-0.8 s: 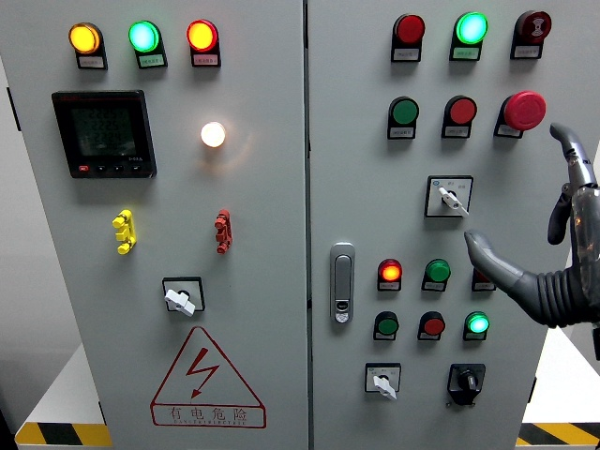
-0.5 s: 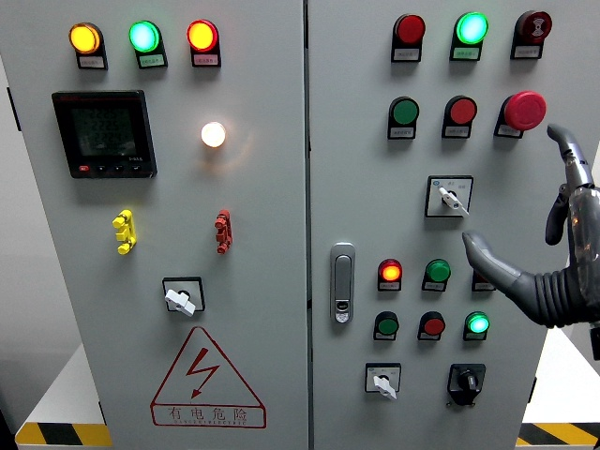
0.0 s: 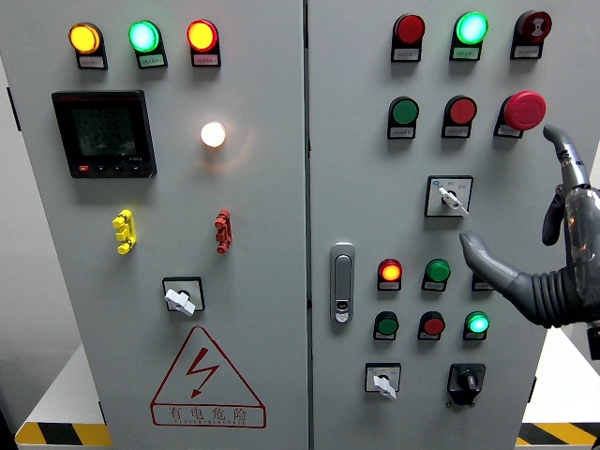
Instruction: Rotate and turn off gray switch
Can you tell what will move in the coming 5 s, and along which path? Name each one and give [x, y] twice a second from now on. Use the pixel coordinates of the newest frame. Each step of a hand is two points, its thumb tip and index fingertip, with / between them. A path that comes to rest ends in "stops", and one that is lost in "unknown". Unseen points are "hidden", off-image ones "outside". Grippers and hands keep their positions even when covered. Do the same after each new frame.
gray five-fingered robot hand: [463, 235]/[547, 130] [462, 233]/[538, 141] [459, 229]/[525, 157] [447, 214]/[496, 193] [437, 218]/[485, 206] [428, 218]/[476, 211] [422, 217]/[469, 210] [419, 217]/[466, 210] [422, 210]/[464, 209] [431, 202]/[461, 210] [435, 198]/[460, 211]

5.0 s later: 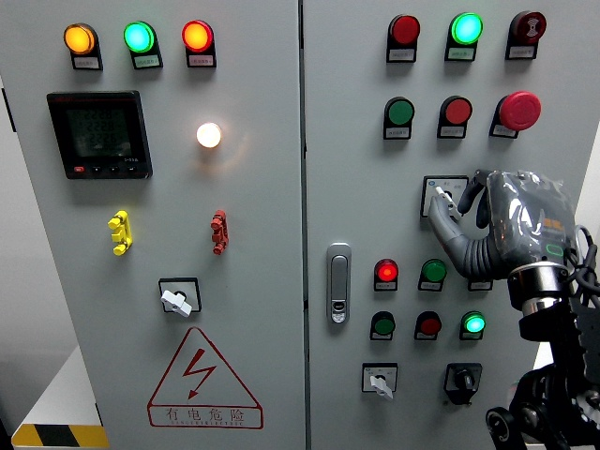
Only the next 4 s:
gray five-fingered robot hand: [435, 198]/[460, 211] [437, 196]/[460, 212] [439, 194]/[459, 213] [441, 195]/[458, 217] [449, 189]/[461, 207] [454, 187]/[468, 191] [453, 198]/[487, 166] [450, 234]/[507, 151] [455, 251]/[518, 139]

